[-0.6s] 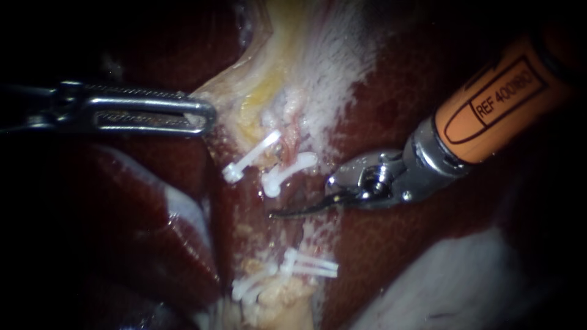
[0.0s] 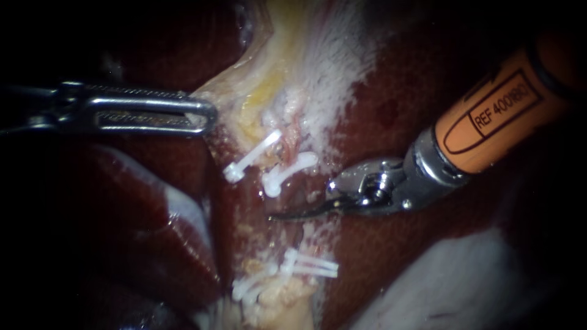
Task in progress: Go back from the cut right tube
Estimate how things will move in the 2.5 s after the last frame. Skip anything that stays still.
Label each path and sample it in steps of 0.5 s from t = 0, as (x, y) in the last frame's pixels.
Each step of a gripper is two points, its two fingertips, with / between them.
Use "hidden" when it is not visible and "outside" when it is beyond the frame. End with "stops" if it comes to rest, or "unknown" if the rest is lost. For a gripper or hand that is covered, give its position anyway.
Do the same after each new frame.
left grasping forceps: (216, 120)/(212, 111) (216, 120)/(212, 111) (216, 122)/(212, 113) (215, 122)/(211, 113) (227, 131)/(223, 122) (239, 140)/(236, 131)
right curved scissors: (268, 215)/(268, 218) (271, 206)/(271, 237) (301, 207)/(305, 246) (349, 196)/(363, 243) (354, 187)/(370, 237) (359, 179)/(376, 231)

